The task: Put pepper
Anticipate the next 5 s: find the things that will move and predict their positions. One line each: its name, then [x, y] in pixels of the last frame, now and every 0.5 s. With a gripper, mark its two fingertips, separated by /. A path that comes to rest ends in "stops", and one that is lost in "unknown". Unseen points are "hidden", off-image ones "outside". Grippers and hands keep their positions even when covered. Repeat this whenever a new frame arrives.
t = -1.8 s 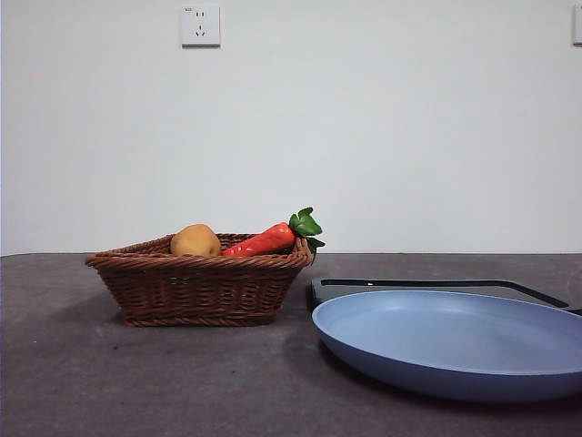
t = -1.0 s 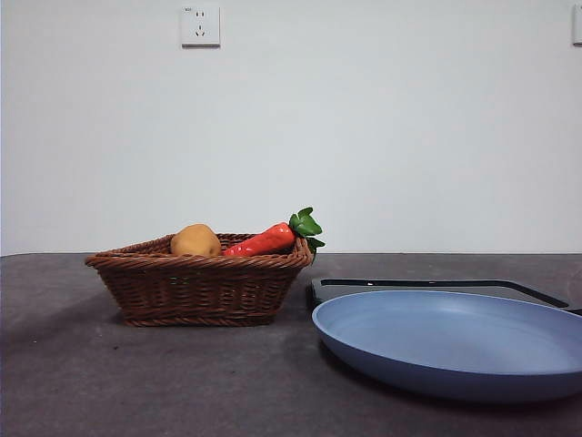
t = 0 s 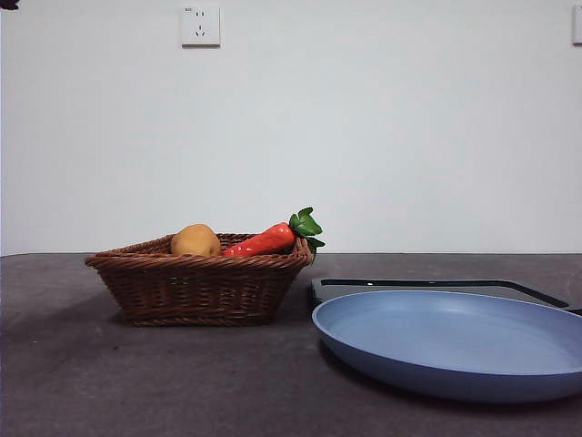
blue plate: [464, 344] [464, 344] [458, 345] [460, 333] [500, 214] [519, 141] [518, 138] [518, 138] [467, 176] [395, 215] [384, 213]
green pepper: hidden hidden hidden hidden hidden hidden hidden [216, 259] [261, 193] [334, 149] [346, 198]
left gripper: [18, 8]/[22, 0] [19, 7]/[23, 0] [20, 6]/[24, 0] [17, 25]/[33, 5] [103, 122]/[144, 95] [182, 228]/[221, 223] [192, 290]/[223, 289] [193, 279]/[216, 281] [242, 200]/[265, 203] [315, 158]/[342, 160] [334, 207]/[364, 212]
right gripper: outside [564, 167]/[580, 170] [550, 263]/[563, 269] [546, 318]/[556, 326] outside outside outside outside outside [492, 209]/[501, 215] [482, 205]/[491, 212]

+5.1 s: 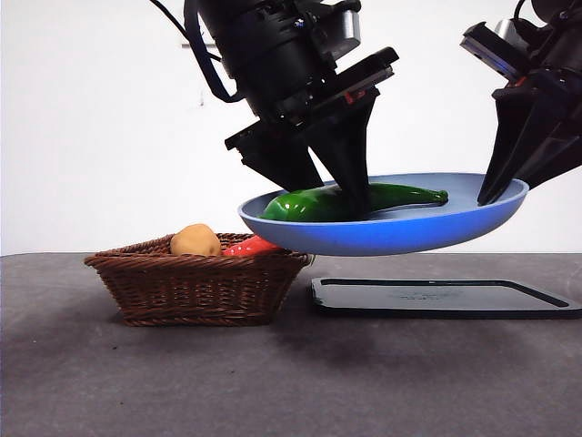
blue plate: [384, 213] [378, 200] [409, 227] [423, 267] [430, 281] stops
green pepper: [346, 202] [345, 185] [391, 217] [416, 260] [424, 274] stops
left gripper: [335, 211]/[366, 217] [313, 148]/[356, 134] outside outside outside outside outside outside outside outside outside
right gripper: [481, 205]/[490, 211] [474, 198]/[483, 205] [490, 228]/[498, 236] [496, 270]/[503, 278] [503, 285]/[520, 298] [537, 143]/[565, 157] outside outside outside outside outside

